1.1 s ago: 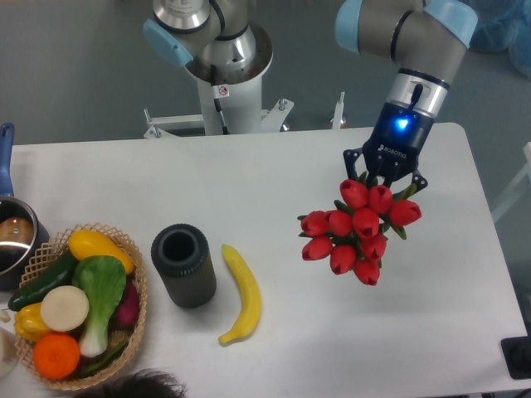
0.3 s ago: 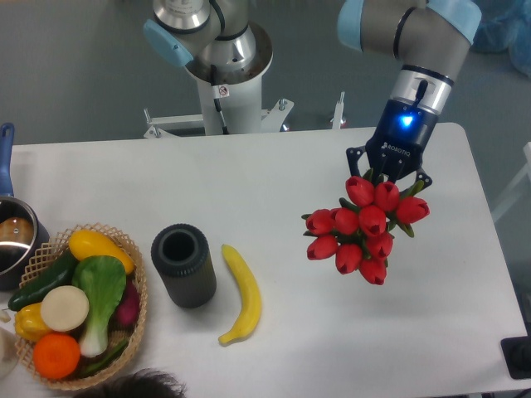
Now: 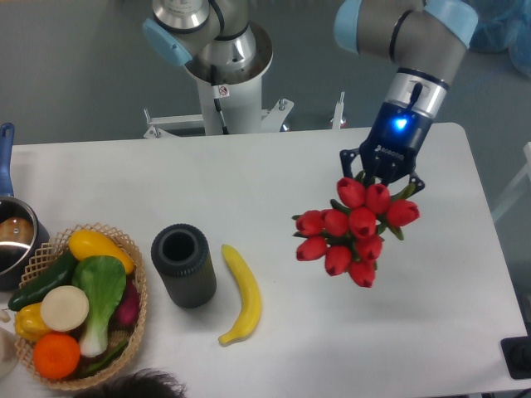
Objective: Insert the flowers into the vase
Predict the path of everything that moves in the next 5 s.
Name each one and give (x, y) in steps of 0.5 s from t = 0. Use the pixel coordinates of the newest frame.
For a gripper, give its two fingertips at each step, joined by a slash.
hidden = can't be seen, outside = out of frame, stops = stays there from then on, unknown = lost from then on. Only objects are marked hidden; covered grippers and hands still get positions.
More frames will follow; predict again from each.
red tulip bouquet: (356, 229) (280, 221) (222, 182) (170, 169) (125, 161) (116, 171) (128, 188) (143, 204) (158, 219) (165, 231) (172, 234)
gripper: (366, 224)/(355, 219) (297, 232)/(286, 225) (248, 219)/(238, 211) (194, 206)/(186, 197) (152, 213)/(146, 203) (143, 218)/(137, 208) (150, 231)/(143, 219) (161, 236)/(153, 224) (173, 243)/(165, 231) (178, 254)/(171, 242) (182, 258)/(174, 246)

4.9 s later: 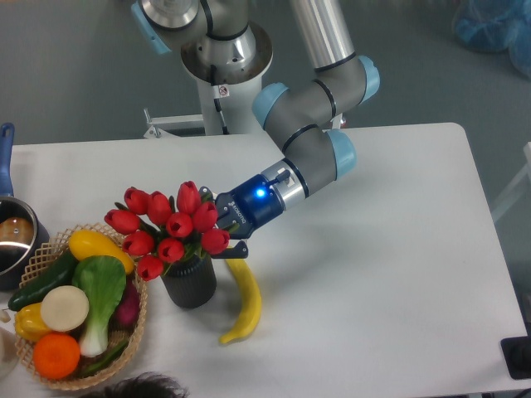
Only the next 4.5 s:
red tulip bouquet: (169, 236) (182, 227) (196, 217) (199, 208) (194, 200) (195, 218) (196, 235) stops
gripper: (182, 259)/(175, 246) (183, 257)/(174, 242) (190, 258)/(176, 237) (194, 258)/(172, 225) (192, 257)/(170, 223) (198, 262)/(174, 226) (210, 267)/(183, 228) (224, 262)/(194, 223) (281, 239)/(245, 207) (386, 190)/(339, 171)

